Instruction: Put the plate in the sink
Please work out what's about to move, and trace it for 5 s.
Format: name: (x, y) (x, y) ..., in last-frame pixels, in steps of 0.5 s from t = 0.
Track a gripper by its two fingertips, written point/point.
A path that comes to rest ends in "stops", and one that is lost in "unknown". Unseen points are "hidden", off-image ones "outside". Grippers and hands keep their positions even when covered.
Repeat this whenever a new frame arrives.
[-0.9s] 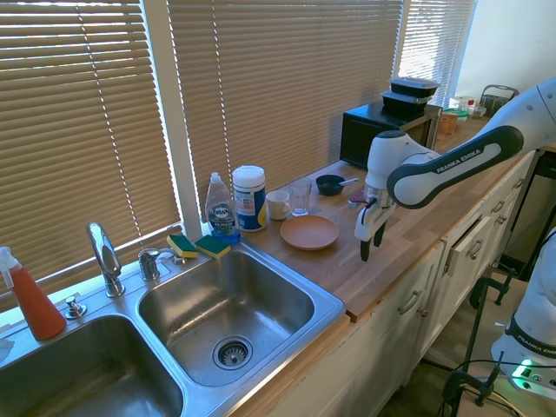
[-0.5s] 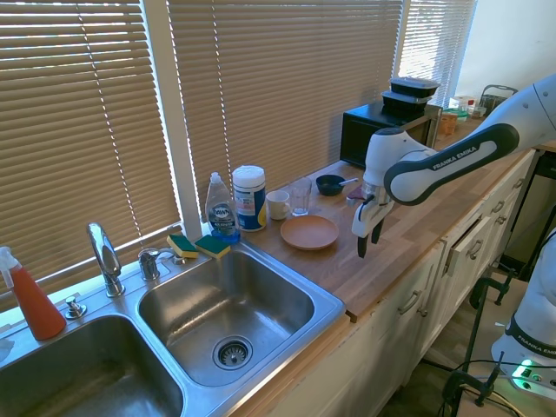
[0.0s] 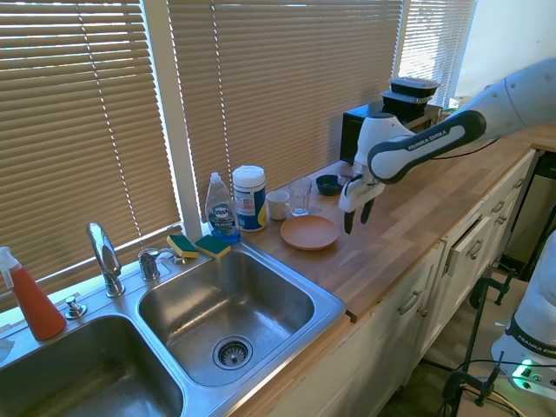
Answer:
orange plate: (309, 233) (309, 233) (309, 233) (309, 233) (309, 233) (309, 233) (309, 234) (308, 238) (295, 244) (274, 257) (244, 284)
gripper: (361, 225)/(347, 234) (347, 211)/(334, 217) (333, 219)/(321, 224) (327, 225)/(316, 230) (325, 226)/(315, 229) (324, 227)/(318, 229) (321, 228)/(320, 229) (319, 232)/(319, 232) (308, 234)/(308, 234) (289, 247)/(289, 247) (263, 265)/(263, 265)

